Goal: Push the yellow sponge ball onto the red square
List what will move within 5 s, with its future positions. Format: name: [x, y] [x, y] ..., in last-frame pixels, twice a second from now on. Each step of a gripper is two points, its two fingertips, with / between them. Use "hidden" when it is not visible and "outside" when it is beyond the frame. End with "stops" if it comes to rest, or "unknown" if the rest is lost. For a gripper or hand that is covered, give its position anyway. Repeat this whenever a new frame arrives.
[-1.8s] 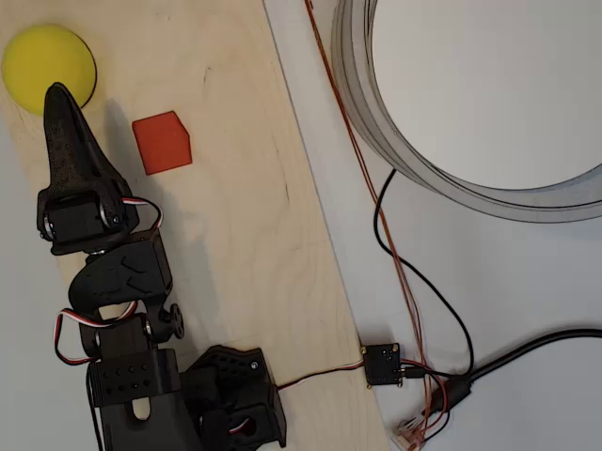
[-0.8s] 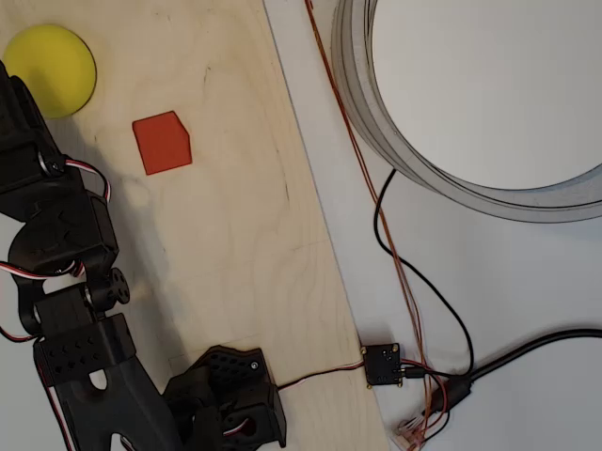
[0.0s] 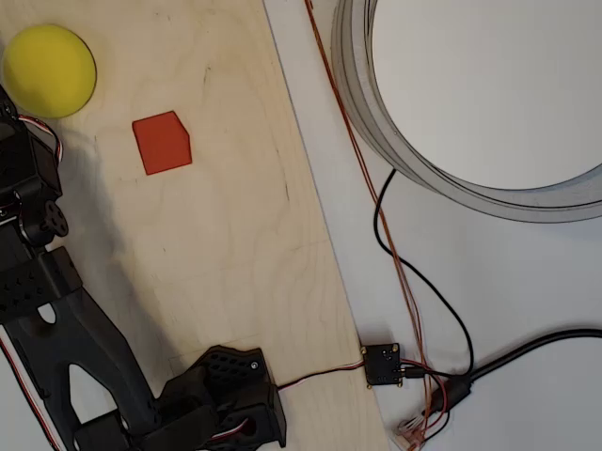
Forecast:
yellow sponge ball: [49, 70] [49, 70] [49, 70] [46, 67] [47, 67] [57, 81] [67, 95] [85, 126] [99, 148] [104, 156] [100, 153]
gripper: outside outside outside [19, 35]/[15, 4] [31, 36]/[29, 6] [44, 56]/[43, 28] [63, 83]/[63, 55] [82, 115]/[84, 89] [99, 142]/[102, 118] [104, 149]/[106, 125] [96, 137]/[96, 113]

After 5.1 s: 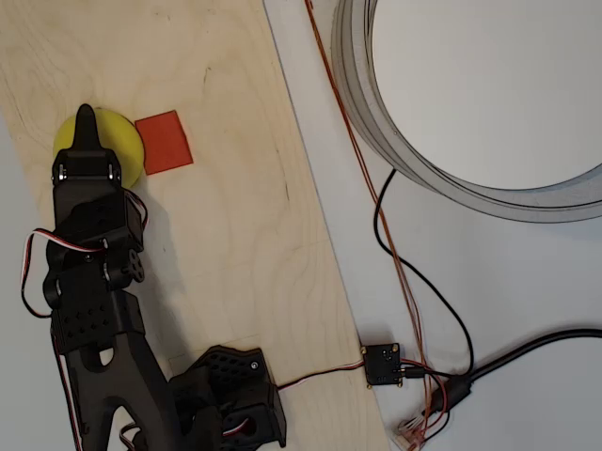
yellow sponge ball: [99, 152] [99, 152] [99, 152] [109, 152] [127, 147] [147, 140] [153, 139] [151, 139] stops
gripper: [86, 135]/[87, 110] [35, 149]/[37, 124] [37, 154]/[39, 131] [60, 160]/[62, 137] [85, 152]/[87, 129] [104, 142]/[107, 120] [108, 146]/[111, 124] [104, 144]/[108, 122] [77, 137]/[81, 115] [65, 87]/[53, 78] outside

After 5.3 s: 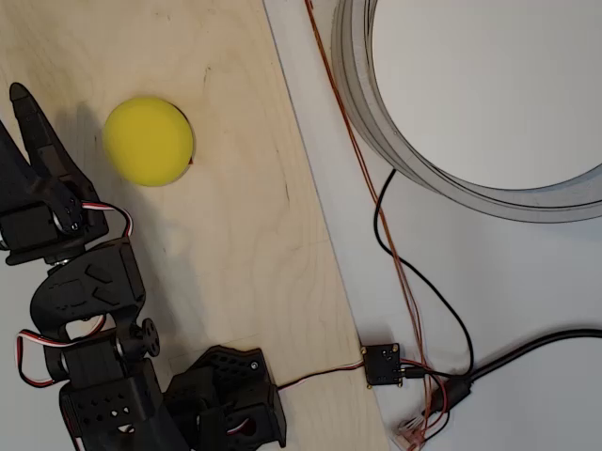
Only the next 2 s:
gripper: [10, 78]/outside [34, 64]/[28, 62] [26, 64]/outside [27, 59]/[21, 58] [28, 66]/[25, 67]

